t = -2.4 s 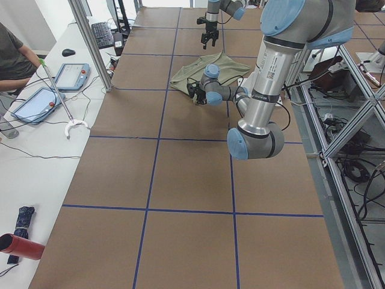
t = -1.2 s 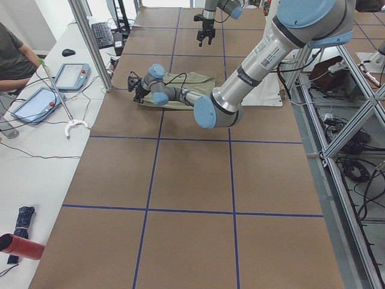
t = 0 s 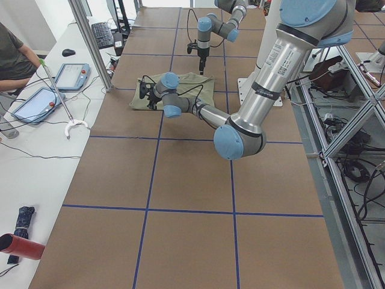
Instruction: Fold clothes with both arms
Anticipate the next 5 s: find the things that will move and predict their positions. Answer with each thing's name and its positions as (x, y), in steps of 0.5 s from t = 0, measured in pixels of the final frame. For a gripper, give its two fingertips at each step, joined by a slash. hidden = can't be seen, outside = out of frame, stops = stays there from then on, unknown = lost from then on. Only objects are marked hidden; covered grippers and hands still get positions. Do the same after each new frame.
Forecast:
robot's left gripper: (149, 106)/(149, 100) (149, 109)/(150, 103) (149, 109)/(150, 103) (150, 109)/(150, 102) (150, 107)/(150, 100) (153, 106)/(153, 99) (155, 106)/(155, 99) stops
robot's right gripper: (202, 75)/(204, 68) (208, 82)/(207, 73) (210, 83)/(208, 74) (209, 71)/(206, 62) (210, 65)/(207, 57) (200, 75)/(197, 66) (197, 82)/(194, 73) (196, 75)/(193, 67) (196, 64)/(192, 56) (182, 70)/(179, 61) (169, 79)/(168, 70)

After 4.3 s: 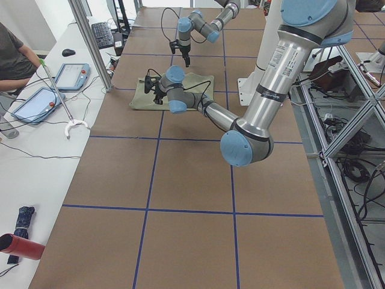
robot's right gripper: (188, 67)/(185, 59) (173, 76)/(171, 67) (166, 80)/(165, 71) (162, 71)/(160, 61) (164, 70)/(164, 61) (180, 72)/(185, 66) (195, 78)/(202, 73) (199, 80)/(207, 76) (202, 82)/(209, 77) stops

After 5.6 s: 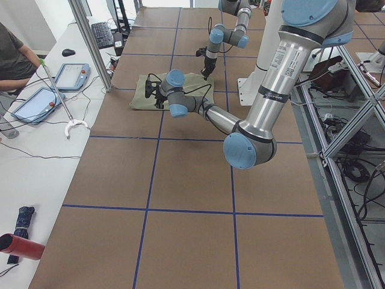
olive green shirt: (173, 92) (175, 92) (176, 91) (177, 91) (177, 91) (177, 91) (179, 89) stops
robot's left gripper: (156, 106)/(156, 99) (162, 104)/(161, 97) (190, 102)/(188, 95) (207, 106)/(204, 99) (215, 106)/(212, 100) (217, 108)/(214, 103) (216, 103)/(215, 103) (223, 86)/(223, 85) (224, 70)/(224, 69) (199, 76)/(199, 76) (178, 88)/(178, 88)
robot's right gripper: (206, 80)/(206, 80) (207, 75)/(208, 74) (208, 74)/(209, 74) (209, 74)/(209, 74) (209, 74)/(209, 74) (209, 73)/(209, 73) (209, 73)/(209, 73) (214, 68)/(214, 68) (216, 57)/(216, 57) (195, 60)/(196, 60) (178, 67)/(179, 67)

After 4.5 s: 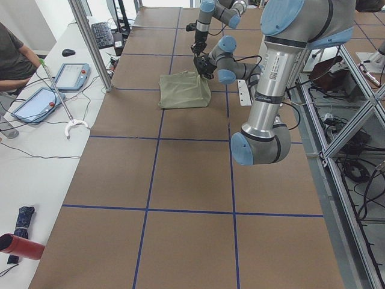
olive green shirt: (185, 90) (183, 90) (180, 90) (178, 91) stops
robot's left gripper: (201, 75)/(201, 75) (180, 87)/(180, 87) (169, 92)/(169, 92) (165, 99)/(165, 99) (149, 114)/(149, 110) (147, 110)/(147, 104) (146, 101)/(146, 95) (147, 101)/(146, 95) (147, 101)/(146, 94) (147, 99)/(146, 92) (147, 102)/(147, 96)
robot's right gripper: (197, 60)/(197, 60) (179, 67)/(180, 67) (171, 72)/(172, 72) (169, 74)/(170, 74) (156, 68)/(161, 64) (155, 67)/(162, 61) (164, 76)/(170, 72) (177, 83)/(177, 83) (169, 81)/(169, 81) (152, 75)/(152, 75) (150, 59)/(150, 59)

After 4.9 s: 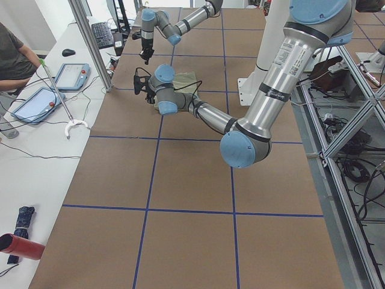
robot's left gripper: (147, 100)/(146, 93) (142, 116)/(144, 110) (132, 135)/(135, 129) (126, 157)/(132, 149) (126, 181)/(135, 162) (130, 194)/(140, 174) (139, 199)/(148, 179) (140, 192)/(147, 171) (142, 188)/(149, 167) (142, 185)/(149, 164) (152, 195)/(159, 174)
robot's right gripper: (148, 63)/(148, 63) (158, 42)/(158, 42) (170, 22)/(170, 22) (182, 11)/(183, 8) (185, 9)/(186, 4) (187, 9)/(187, 5) (191, 10)/(191, 5) stops

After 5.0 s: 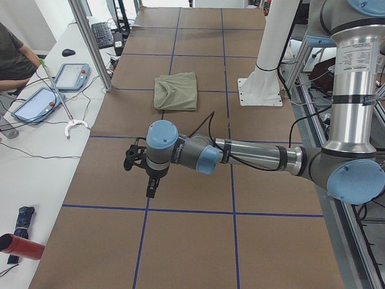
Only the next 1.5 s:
robot's left gripper: (153, 196)/(160, 176) (161, 202)/(168, 182) stops

